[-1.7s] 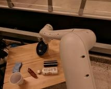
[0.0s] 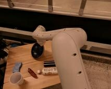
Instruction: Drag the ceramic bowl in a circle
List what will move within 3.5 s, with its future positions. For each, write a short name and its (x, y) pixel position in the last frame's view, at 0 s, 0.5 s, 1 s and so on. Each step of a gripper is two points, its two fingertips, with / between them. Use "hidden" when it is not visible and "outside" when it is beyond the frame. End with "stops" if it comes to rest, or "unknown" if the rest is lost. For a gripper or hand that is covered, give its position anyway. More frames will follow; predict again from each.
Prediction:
dark blue ceramic bowl: (38, 51) (37, 51) (40, 47) (46, 46) (44, 48) (44, 49) (43, 49) (41, 50)
robot's right gripper: (43, 45)/(43, 45) (42, 45)/(43, 45) (44, 42)/(45, 42) (51, 41)/(52, 40) (50, 44)/(51, 44) (50, 45)/(50, 44) (47, 44)/(47, 44) (47, 44)/(47, 44)

